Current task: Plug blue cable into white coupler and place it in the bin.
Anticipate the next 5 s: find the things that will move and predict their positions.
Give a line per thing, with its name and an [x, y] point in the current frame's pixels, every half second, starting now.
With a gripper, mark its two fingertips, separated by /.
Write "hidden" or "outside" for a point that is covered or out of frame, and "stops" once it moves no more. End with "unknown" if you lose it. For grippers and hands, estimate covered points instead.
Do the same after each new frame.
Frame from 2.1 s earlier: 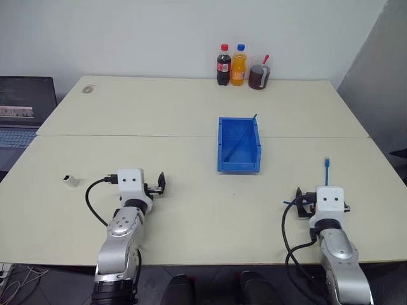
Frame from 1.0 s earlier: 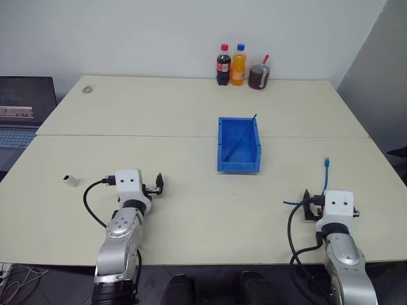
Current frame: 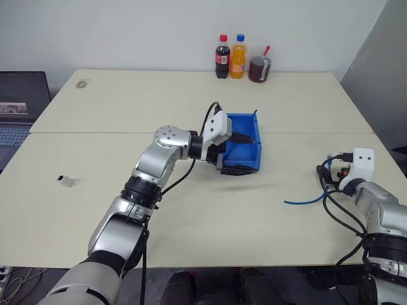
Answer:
blue network cable: [321, 193] [321, 193] [318, 197] [266, 208] [255, 216] [252, 219] [250, 221] [252, 220] [252, 223] [280, 195] [303, 170]
left gripper: [255, 140]/[257, 170] [256, 144]/[257, 173] [241, 166]/[242, 198] [177, 210]/[196, 238] [180, 209]/[193, 235] [190, 200]/[191, 228] [199, 195]/[191, 222] [200, 203]/[195, 217] [199, 206]/[197, 212] [217, 198]/[218, 202] [232, 190]/[232, 192]
right gripper: [318, 166]/[340, 168] [322, 170]/[330, 170] [305, 173]/[310, 172] [226, 190]/[227, 187] [228, 199]/[232, 192] [242, 199]/[250, 187] [253, 200]/[266, 185] [258, 201]/[274, 189] [257, 199]/[273, 187] [244, 207]/[253, 195] [238, 209]/[243, 201]

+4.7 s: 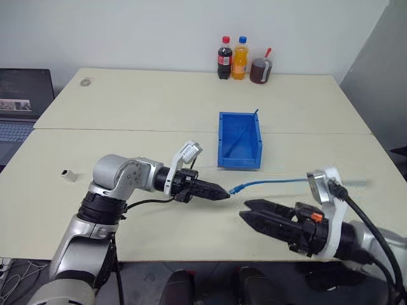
blue network cable: [298, 181] [307, 162] [316, 172] [318, 174] [319, 167] [319, 160] [309, 151] [297, 146] [301, 145] [306, 144] [307, 143]
left gripper: [229, 194]/[230, 196] [233, 187]/[233, 189] [232, 196]/[232, 199] [226, 197]/[229, 201] [210, 186]/[219, 195] [195, 176]/[209, 189] [135, 175]/[159, 174] [76, 189]/[105, 172] [70, 188]/[97, 168] [64, 187]/[89, 166] [63, 185]/[84, 167]
right gripper: [239, 213]/[244, 202] [237, 207]/[243, 200] [233, 196]/[238, 192] [232, 189]/[235, 186] [236, 182]/[238, 179] [239, 175]/[241, 173] [235, 170]/[237, 168] [229, 170]/[231, 169] [233, 169]/[235, 167] [236, 166]/[238, 164] [238, 164]/[240, 163]

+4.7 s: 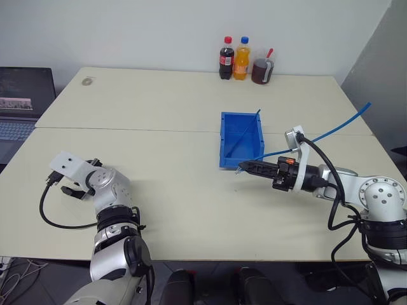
blue network cable: [307, 144] [307, 143] [307, 143] [311, 142] [322, 134] [314, 135] [280, 158] [275, 162] [270, 166] [264, 166] [259, 166]
white coupler: hidden hidden hidden hidden [190, 152] [218, 208] [226, 200] stops
left gripper: [61, 187]/[86, 166] [64, 183]/[82, 168] [67, 179]/[79, 171] [66, 144]/[74, 140] [192, 150]/[196, 157] [220, 205]/[221, 217] [228, 196]/[229, 206] stops
right gripper: [238, 165]/[240, 163] [238, 164]/[240, 162] [238, 164]/[240, 162] [239, 162]/[241, 160] [247, 156]/[249, 154] [237, 171]/[238, 168] [223, 189]/[225, 184] [223, 192]/[224, 186] [223, 194]/[224, 189] stops

